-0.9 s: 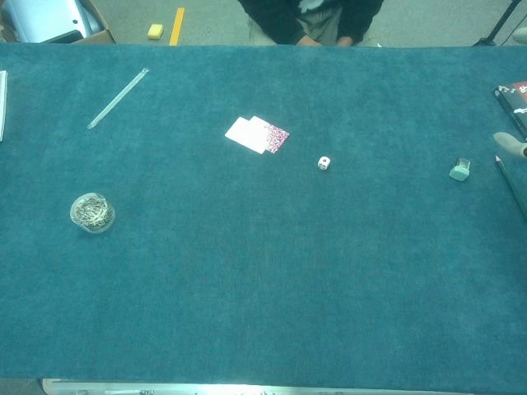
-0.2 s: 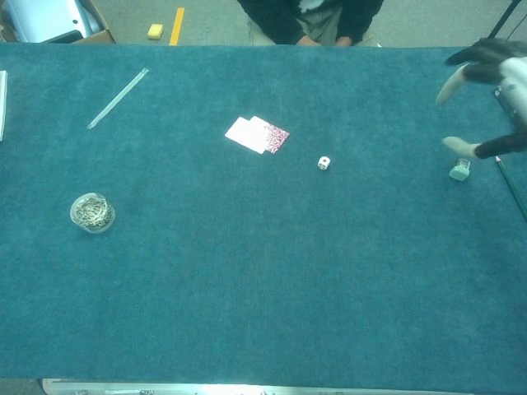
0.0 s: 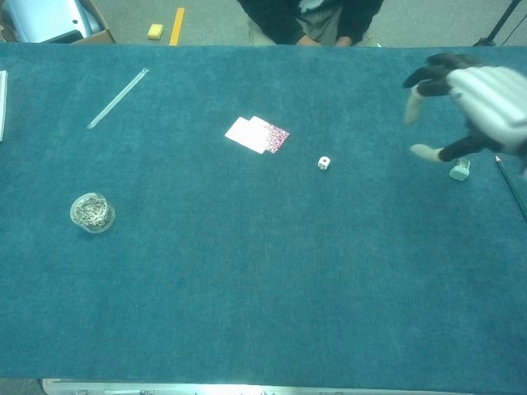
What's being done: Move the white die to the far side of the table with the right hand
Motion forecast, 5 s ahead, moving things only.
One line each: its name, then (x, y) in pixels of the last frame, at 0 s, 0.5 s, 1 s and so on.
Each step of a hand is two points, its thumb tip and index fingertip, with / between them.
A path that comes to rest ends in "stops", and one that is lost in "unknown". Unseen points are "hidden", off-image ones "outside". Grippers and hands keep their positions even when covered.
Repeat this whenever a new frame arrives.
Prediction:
white die: (324, 163) (324, 163) (324, 163) (324, 163) (324, 163) (324, 161) (329, 143) (342, 137) (347, 138) (300, 121) (257, 90)
right robot hand: (413, 148)/(408, 122) (367, 149)/(362, 127) (340, 157)/(333, 138) (329, 165)/(324, 149) (321, 170)/(316, 155) (323, 167)/(319, 155) (329, 151)/(325, 137) (343, 145)/(337, 130) (347, 146)/(341, 130) (322, 124)/(309, 80) (312, 101)/(291, 16)

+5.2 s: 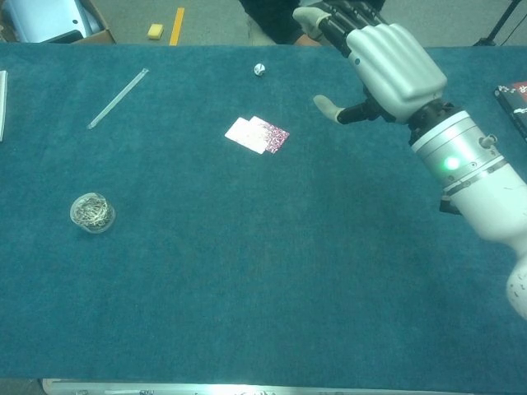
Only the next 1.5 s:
right robot hand: (315, 99)/(295, 13) (318, 100)/(296, 15) (352, 105)/(333, 23) (414, 109)/(407, 24)
human hand on the left: (324, 48)/(331, 56) outside outside (334, 24)/(345, 32)
human hand on the right: (334, 49)/(333, 58) (331, 49)/(330, 58) (327, 49)/(327, 57) (330, 32)/(327, 48)

